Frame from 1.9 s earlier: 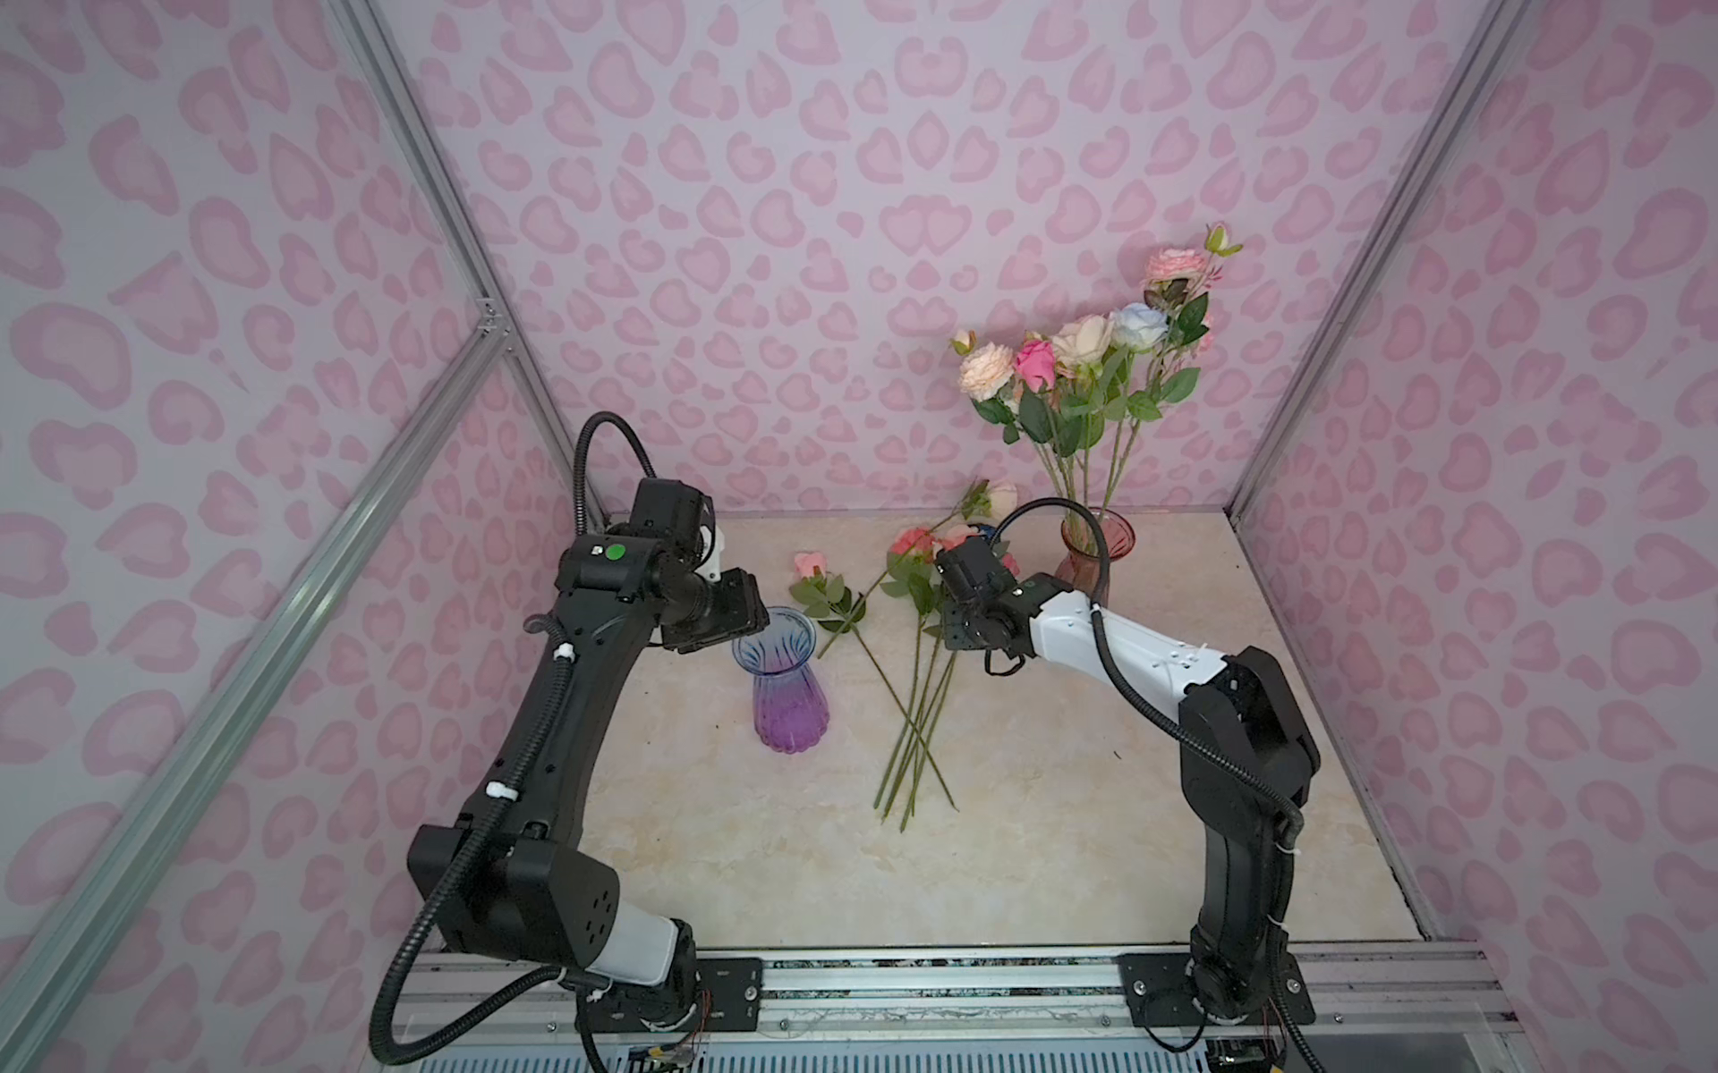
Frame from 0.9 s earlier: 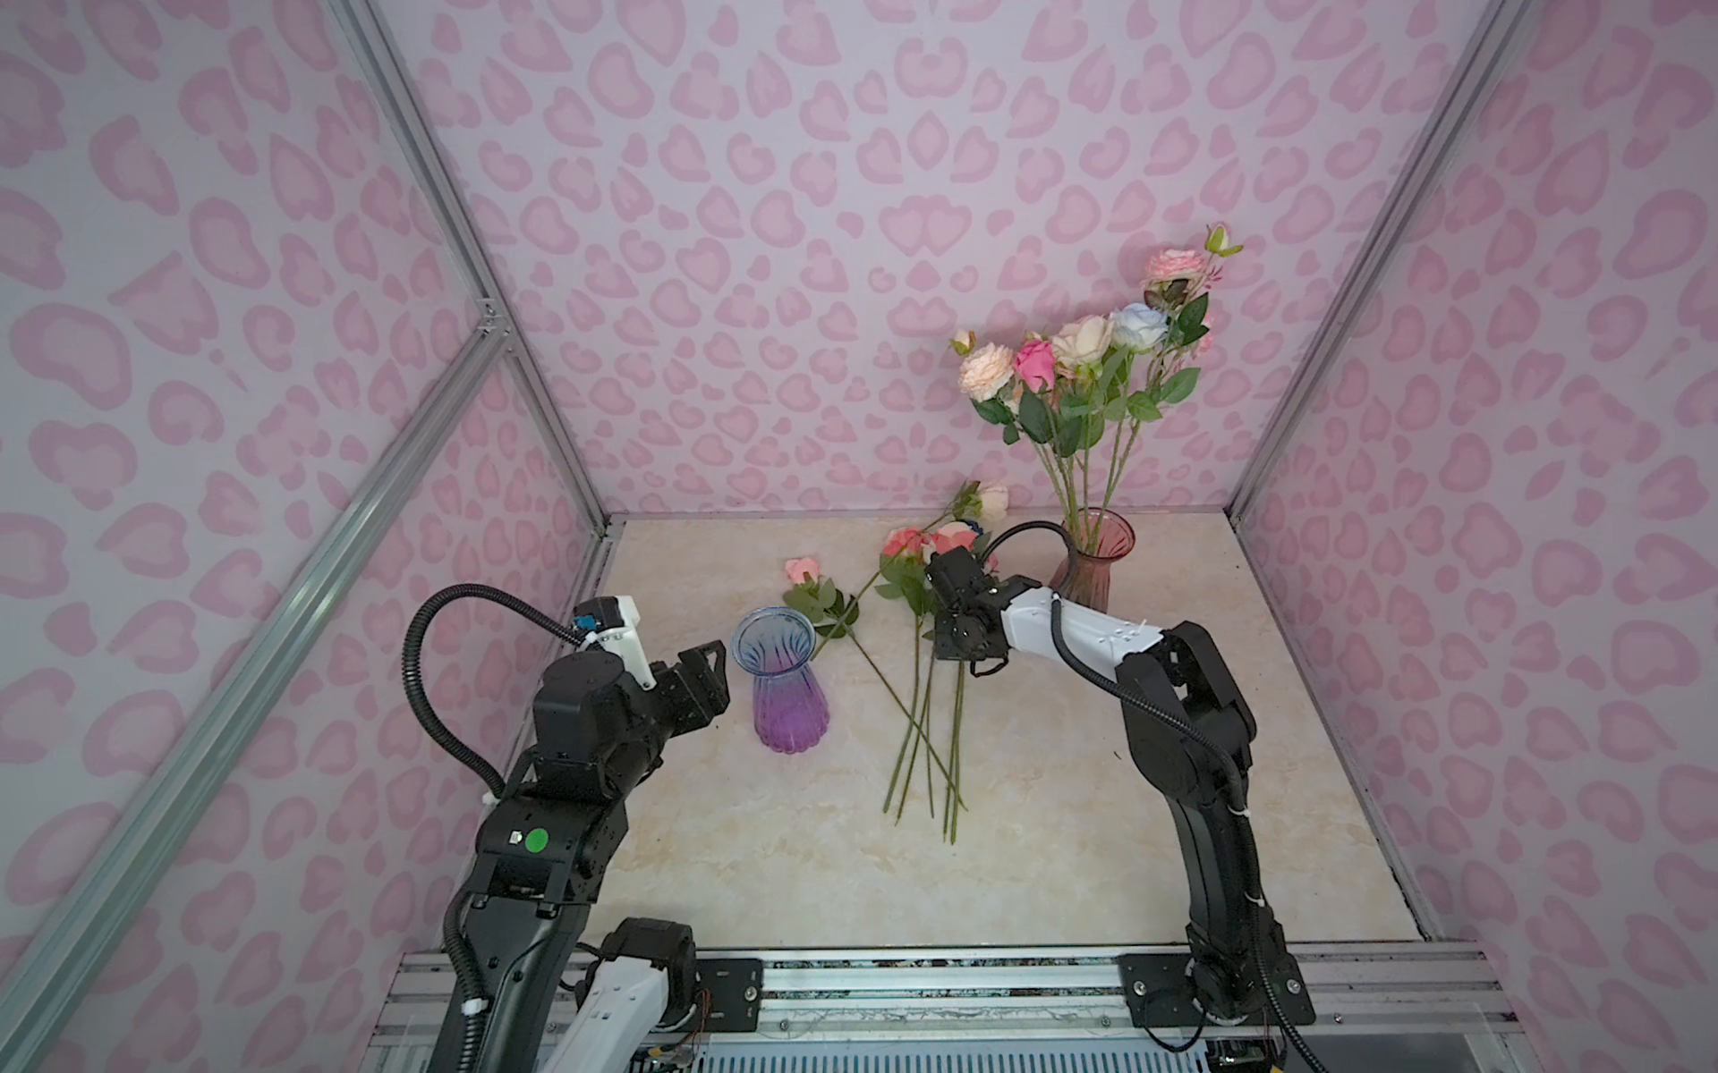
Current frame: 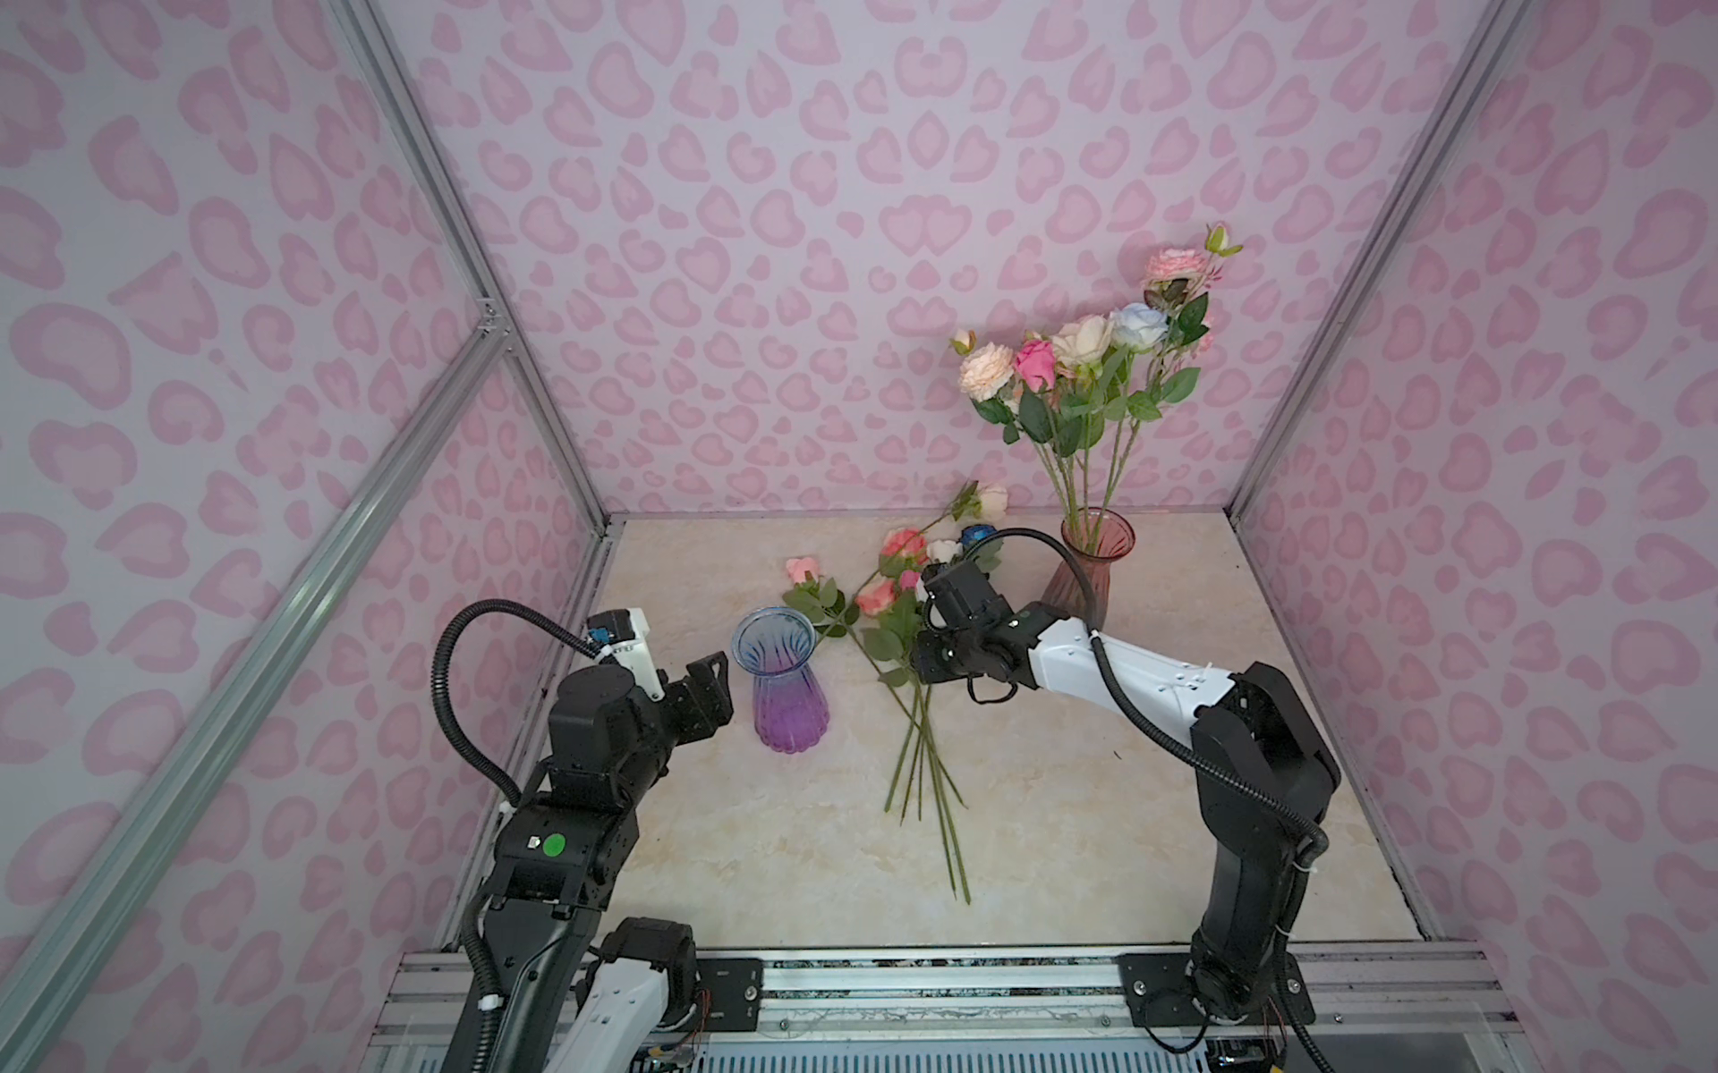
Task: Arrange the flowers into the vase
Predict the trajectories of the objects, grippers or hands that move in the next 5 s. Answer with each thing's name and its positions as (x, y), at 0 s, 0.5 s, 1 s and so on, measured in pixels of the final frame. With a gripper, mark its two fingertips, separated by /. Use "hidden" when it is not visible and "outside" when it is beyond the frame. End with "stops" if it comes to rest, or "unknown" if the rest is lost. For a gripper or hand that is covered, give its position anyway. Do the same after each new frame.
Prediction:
coral rose: (910, 724) (905, 727) (905, 730) (905, 738) (905, 738) (917, 708) (901, 607) (876, 450) (838, 366) (787, 475) (782, 539)
robot's right gripper: (912, 660)/(934, 656) (901, 687)/(916, 683) (903, 697)/(912, 695) (910, 709)/(918, 707) (913, 710)/(919, 709) (922, 688)/(923, 687) (918, 619)/(920, 619) (881, 499)/(882, 499) (842, 404)/(844, 404) (784, 523)/(786, 522) (785, 561)/(801, 556)

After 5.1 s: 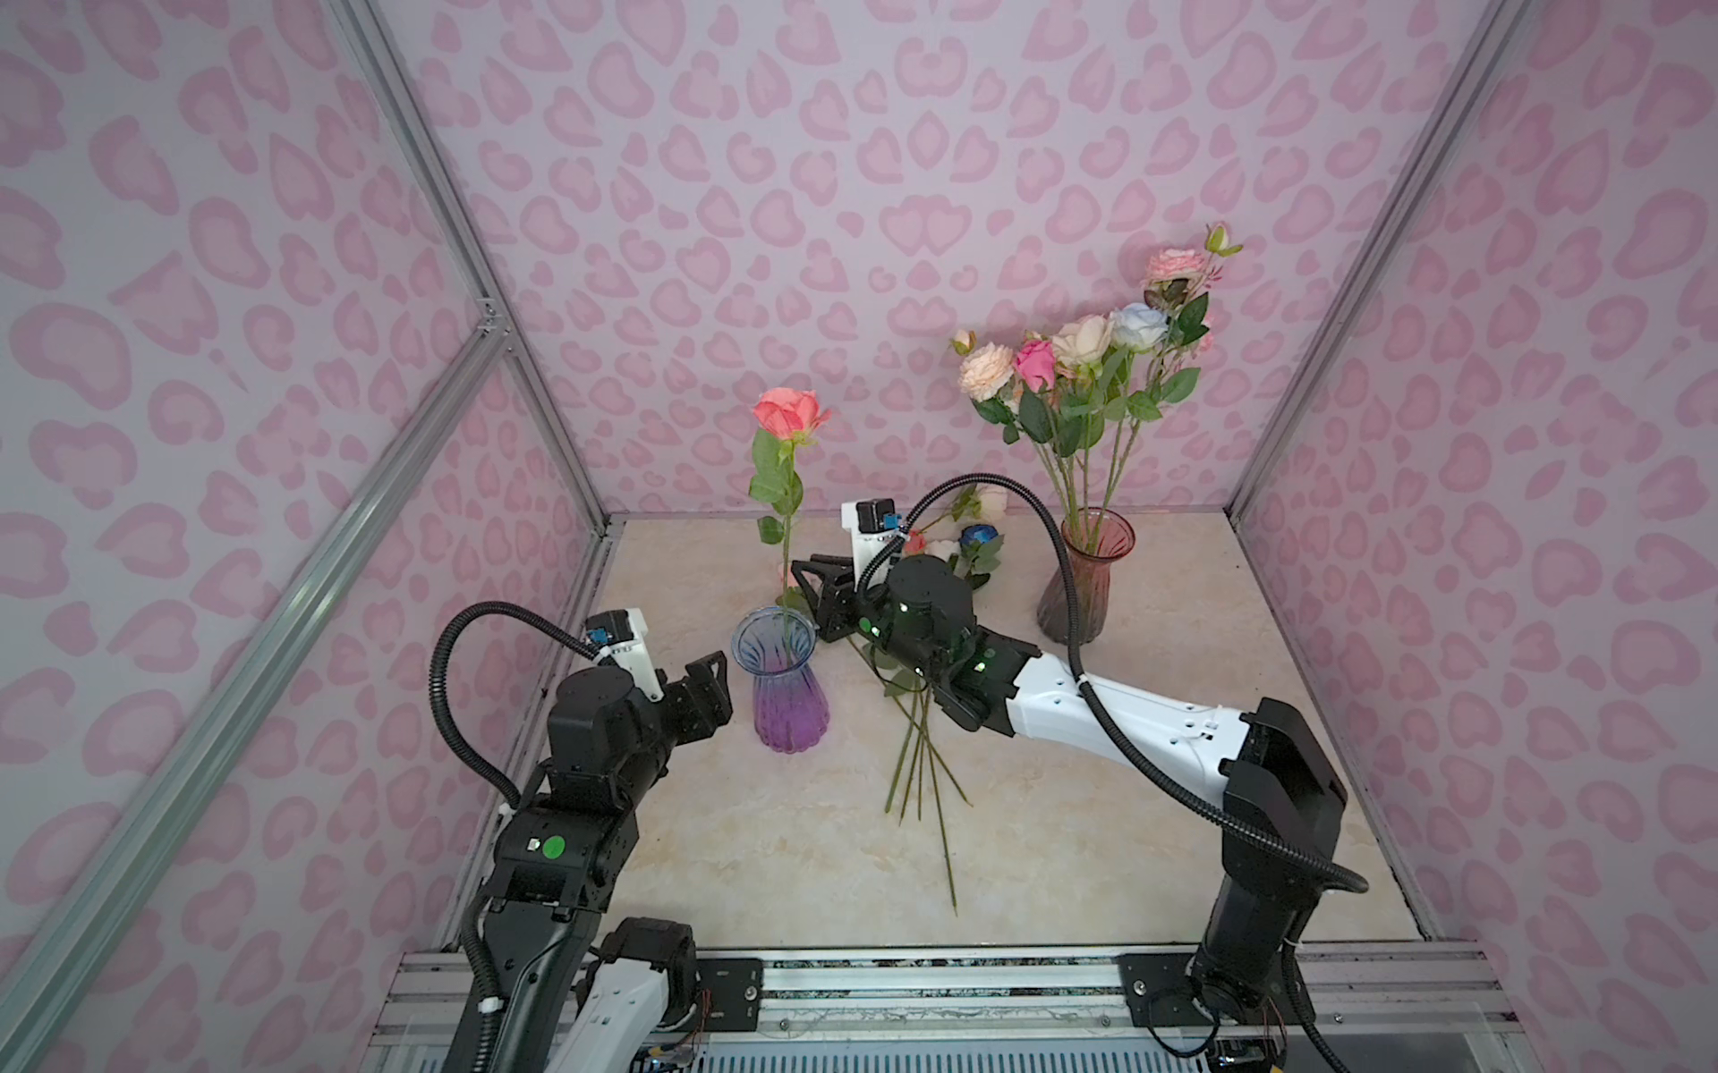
hot pink rose: (913, 719) (913, 719) (913, 707) (914, 648) (906, 566) (879, 402) (828, 435) (832, 507) (851, 577) stops
robot's right gripper: (792, 566)/(809, 561) (899, 596)/(921, 595) (910, 675)/(923, 675) (918, 653)/(919, 653) (902, 550)/(904, 550) (862, 422)/(864, 421) (815, 416)/(816, 416) (797, 528)/(814, 525) (834, 557)/(858, 552) (933, 597)/(952, 597) (876, 581)/(901, 590)

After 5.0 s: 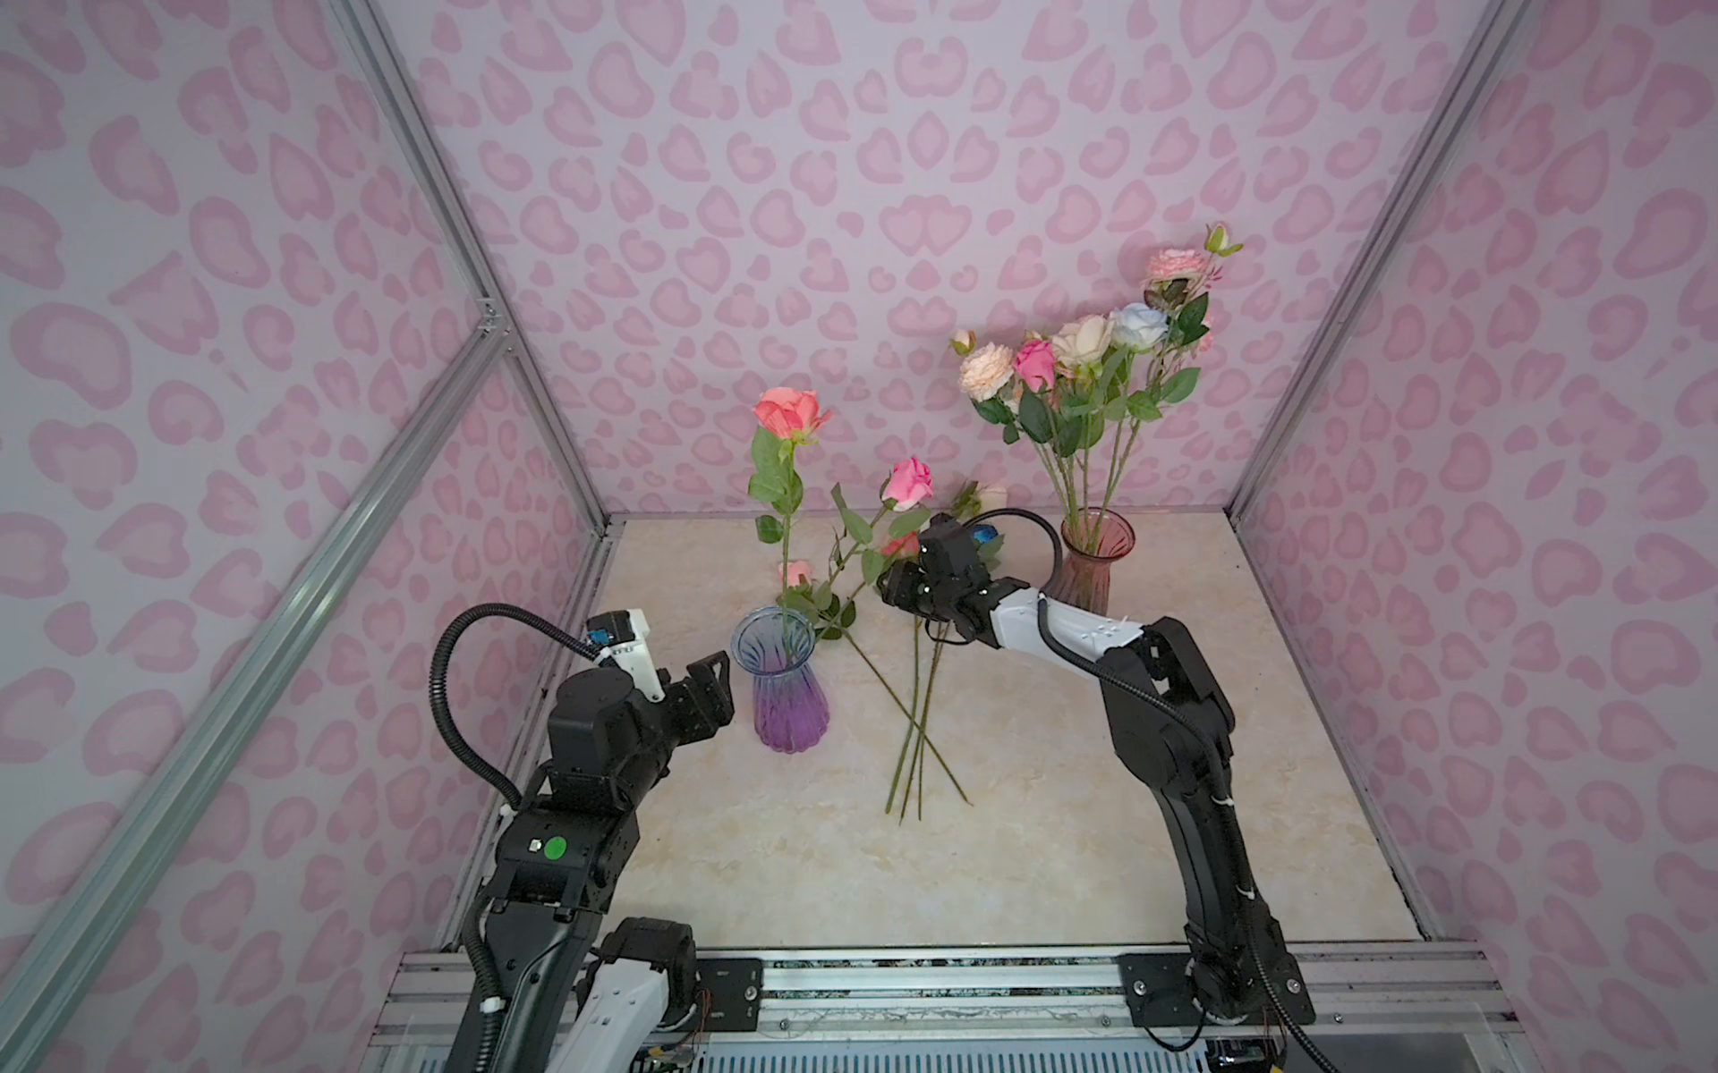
cream rose: (921, 555) (921, 555) (912, 527) (916, 540) (927, 580) (988, 565) (902, 455) (782, 382) (745, 441) (727, 503) (759, 550)
robot's right gripper: (876, 581)/(901, 590) (844, 580)/(857, 589) (848, 570)/(849, 571) (860, 573)/(862, 574) (887, 682)/(889, 682) (952, 698)/(955, 697) (916, 582)/(919, 581) (773, 530)/(776, 528) (731, 555)/(734, 553) (738, 622)/(747, 615) (746, 621)/(768, 606)

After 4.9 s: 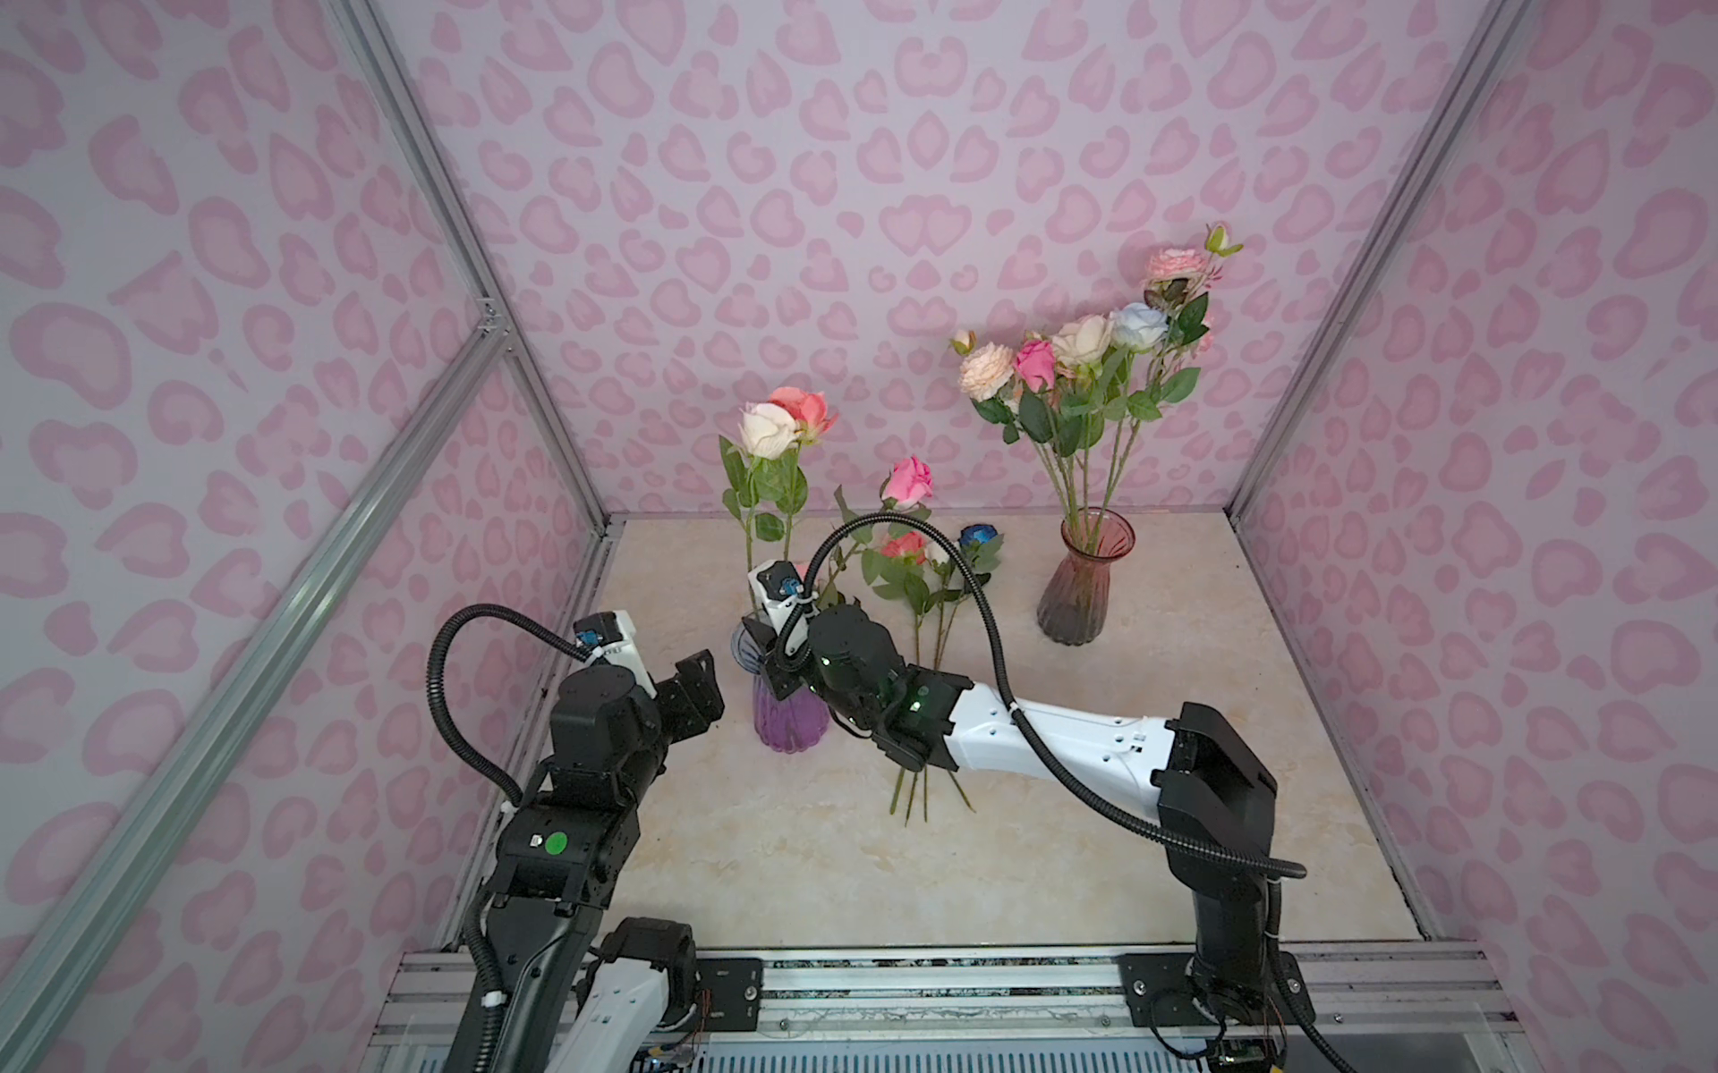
light pink rose: (872, 668) (872, 668) (872, 668) (872, 668) (878, 665) (891, 630) (919, 633) (962, 601) (918, 506) (802, 423) (780, 450)
small white rose: (921, 665) (921, 665) (921, 665) (921, 665) (921, 665) (937, 655) (958, 674) stops
robot's left gripper: (652, 675)/(708, 655) (652, 675)/(709, 655) (650, 675)/(707, 655) (710, 698)/(757, 677) (734, 744)/(775, 721) (726, 728)/(772, 709) (725, 721)/(772, 702) (709, 715)/(756, 693) (661, 737)/(710, 700) stops
robot's right gripper: (744, 620)/(762, 607) (806, 660)/(829, 641) (895, 648)/(918, 637) (855, 655)/(878, 644) (868, 659)/(870, 658) (884, 620)/(885, 620) (905, 621)/(906, 620) (990, 604)/(991, 604) (918, 541)/(920, 540) (796, 454)/(798, 454) (775, 457)/(776, 456)

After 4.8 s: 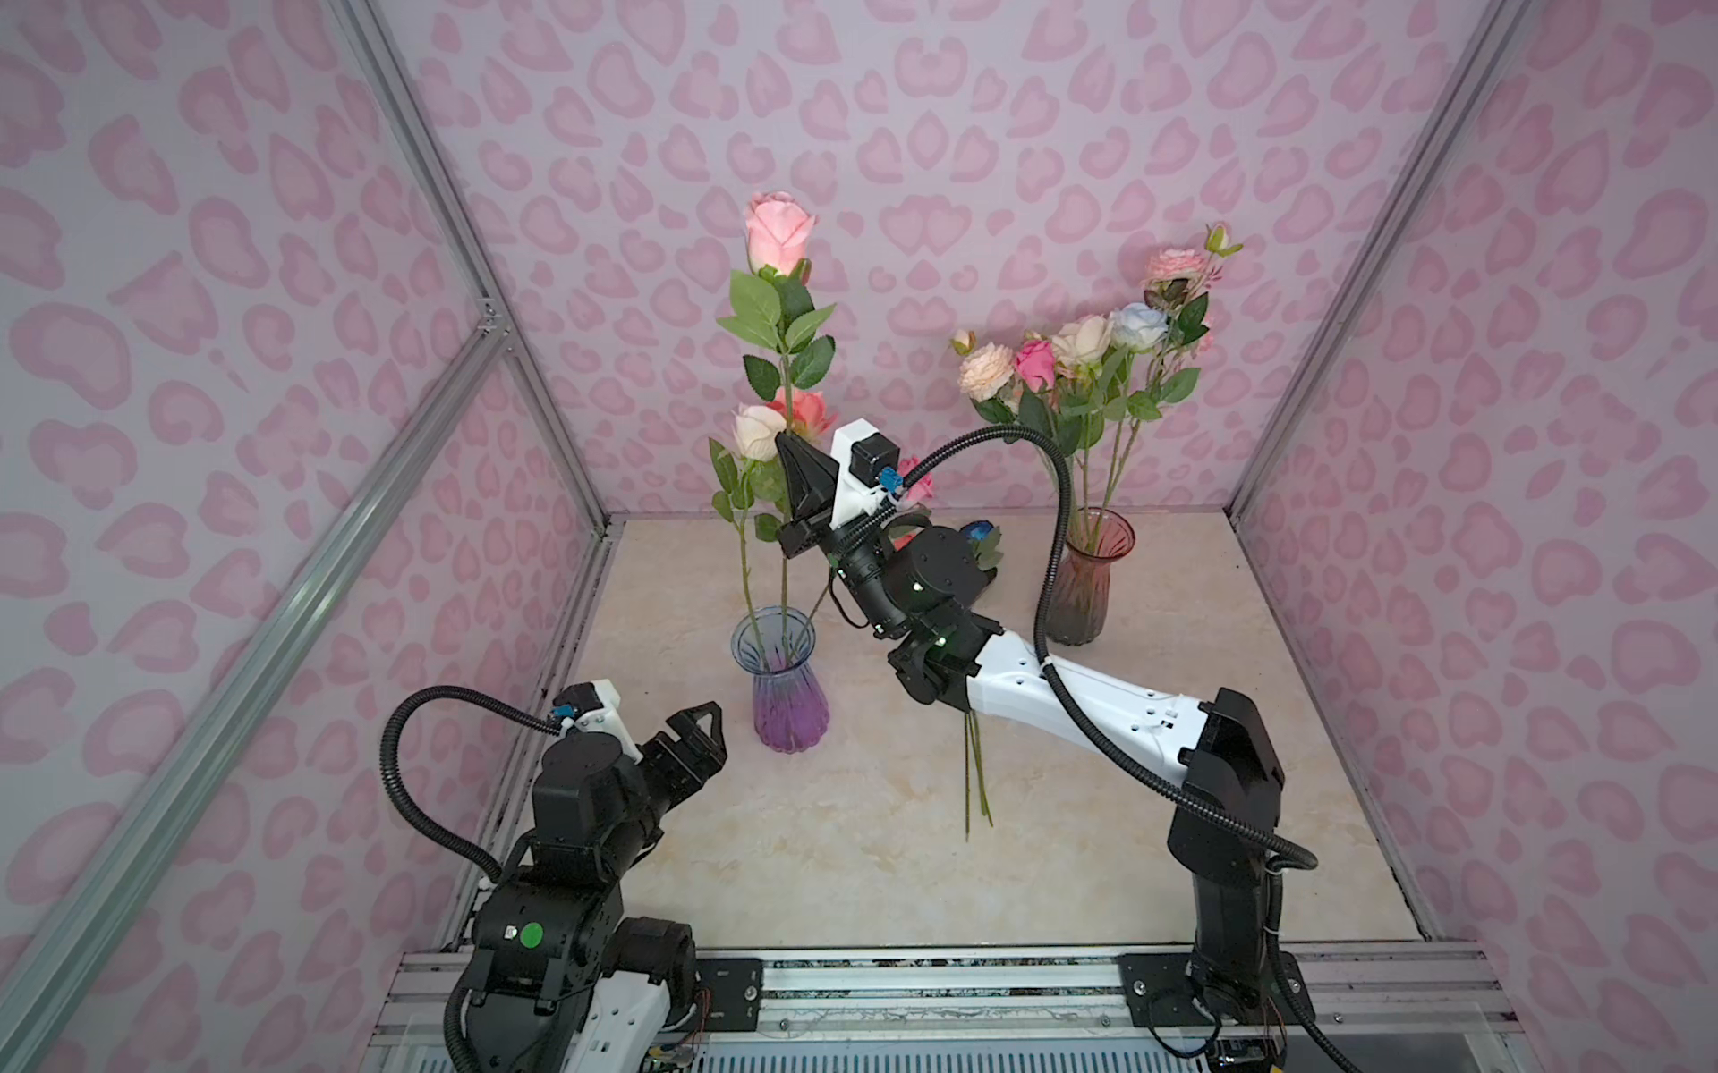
light pink rose: (784, 402) (772, 544) (777, 560) stops
coral rose with pale centre: (942, 655) (942, 655) (942, 655) (942, 655) (942, 655) (941, 652) (938, 644) (951, 621) (986, 558) (1012, 477) (833, 432)
robot's left gripper: (666, 743)/(716, 707) (667, 742)/(719, 706) (679, 737)/(726, 703) (725, 749)/(763, 726) (745, 761)/(779, 738) (744, 756)/(781, 734) (740, 749)/(778, 728) (711, 747)/(753, 721) (641, 766)/(693, 717) stops
robot's right gripper: (780, 435)/(782, 434) (760, 517)/(789, 506) (803, 564)/(837, 547) (994, 601)/(1014, 601) (932, 629)/(947, 625) (936, 644)/(947, 640) (927, 625)/(928, 625) (942, 624)/(943, 624) (1028, 568)/(1029, 568) (995, 519)/(997, 519) (809, 448)/(811, 447)

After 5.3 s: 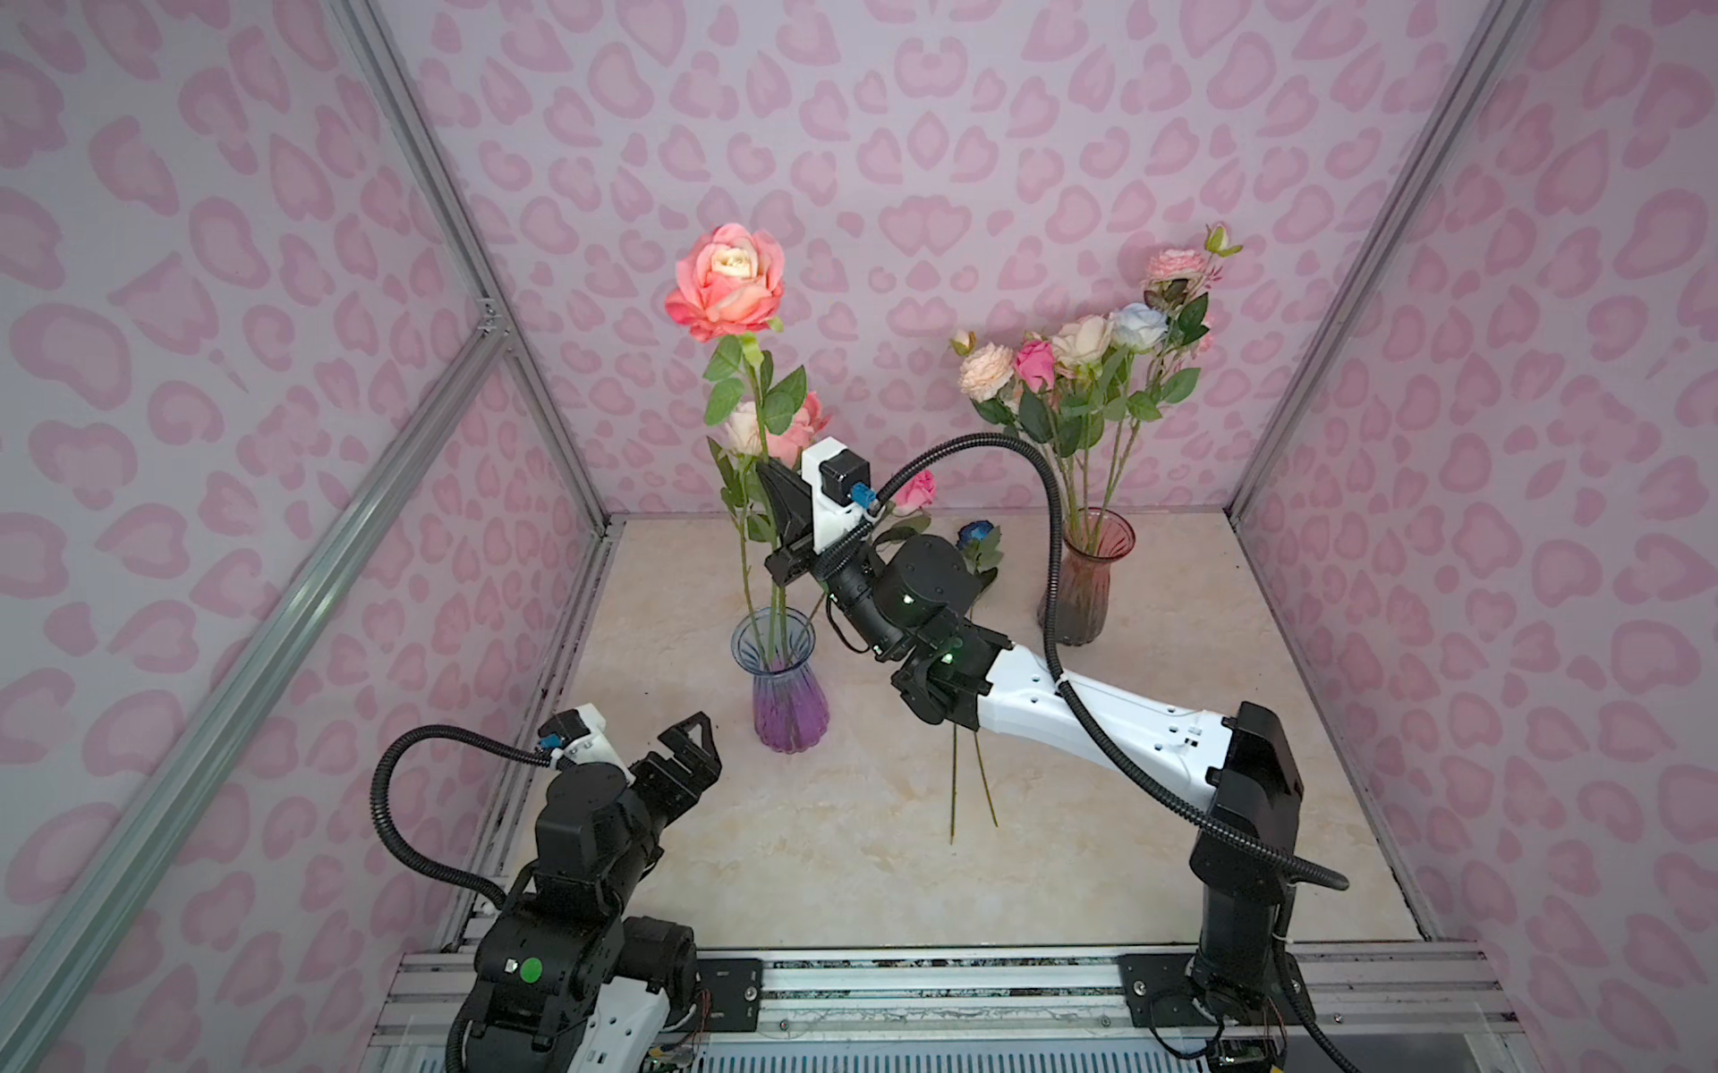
coral rose with pale centre: (754, 435) (743, 478) (731, 521) (722, 555) stops
small white rose: (950, 681) (950, 681) (950, 681) (950, 681) (950, 681) (950, 681) (950, 695) (948, 684) (977, 636) (917, 548) (858, 460)
robot's left gripper: (650, 760)/(704, 716) (654, 760)/(708, 717) (658, 757)/(713, 715) (686, 766)/(738, 726) (734, 780)/(772, 744) (735, 780)/(772, 744) (735, 776)/(774, 739) (736, 752)/(779, 719) (694, 728)/(746, 698) (655, 744)/(710, 706) (653, 745)/(710, 705)
robot's right gripper: (759, 464)/(761, 463) (739, 551)/(757, 540) (776, 589)/(795, 576) (932, 595)/(952, 589) (968, 595)/(984, 594) (946, 631)/(960, 631) (947, 642)/(948, 642) (943, 626)/(945, 626) (978, 585)/(979, 584) (963, 524)/(965, 524) (857, 443)/(859, 443)

